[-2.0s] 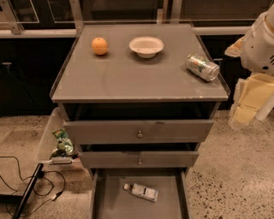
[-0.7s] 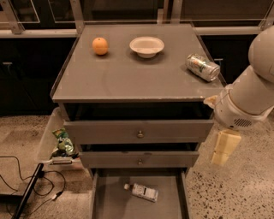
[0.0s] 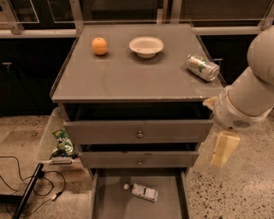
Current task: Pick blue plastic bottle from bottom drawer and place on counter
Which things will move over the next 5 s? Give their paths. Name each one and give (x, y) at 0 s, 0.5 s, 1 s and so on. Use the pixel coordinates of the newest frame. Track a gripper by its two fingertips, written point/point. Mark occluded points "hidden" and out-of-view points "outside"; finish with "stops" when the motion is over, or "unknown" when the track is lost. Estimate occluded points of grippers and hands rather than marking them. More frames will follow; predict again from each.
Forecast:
robot gripper: (203, 103)/(215, 166) (189, 140)/(199, 197) (181, 159)/(189, 212) (178, 166)/(184, 217) (174, 168)/(179, 217) (170, 168)/(172, 215) (168, 167)/(168, 212) (166, 168)/(166, 212) (162, 172)/(161, 211) (160, 174)/(158, 211) (156, 175)/(156, 211)

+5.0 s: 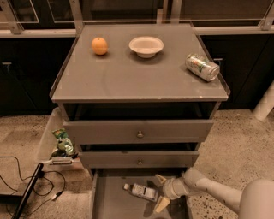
clear plastic bottle with white cap: (142, 192) (142, 192) (142, 192) (141, 192) (140, 193) (139, 194) (140, 192) (141, 195) (145, 199) (149, 197) (151, 195)
robot gripper: (156, 175)/(156, 211) (152, 176)/(151, 211) (149, 177)/(147, 212) (147, 179)/(145, 212) (145, 183)/(143, 207) (144, 186)/(142, 203) (143, 185)/(142, 199) (146, 188)/(145, 204) (149, 191)/(149, 208) (153, 188)/(154, 206) (155, 186)/(156, 205)

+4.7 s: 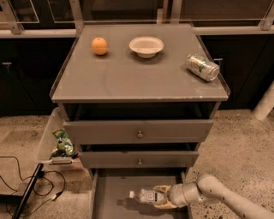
clear plastic bottle with white cap: (149, 197) (151, 194) (152, 195) (156, 194) (161, 188) (159, 169) (163, 143) (168, 122) (170, 116) (154, 100) (139, 83)
robot gripper: (153, 188)/(154, 206) (156, 185)/(157, 204) (156, 184)/(159, 207) (160, 182)/(164, 206) (164, 176)/(167, 200) (162, 156)/(167, 179) (165, 129)/(171, 153) (170, 108)/(176, 131) (172, 103)/(179, 126) (155, 86)/(165, 109) (139, 69)/(151, 92)

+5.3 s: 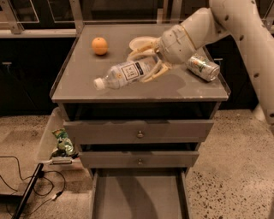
clear plastic bottle with white cap: (128, 72) (137, 73) (145, 73) (146, 71) (134, 65) (135, 65) (141, 64) (145, 63) (148, 66) (148, 67) (148, 69)
robot gripper: (128, 57)/(141, 81) (137, 59)/(147, 81) (147, 60)/(153, 82) (150, 58)/(152, 79) (137, 52)/(140, 72) (138, 53)/(140, 73) (146, 52)/(145, 71) (149, 51)/(148, 70) (151, 55)/(150, 73) (151, 56)/(150, 74) (151, 58)/(150, 76)

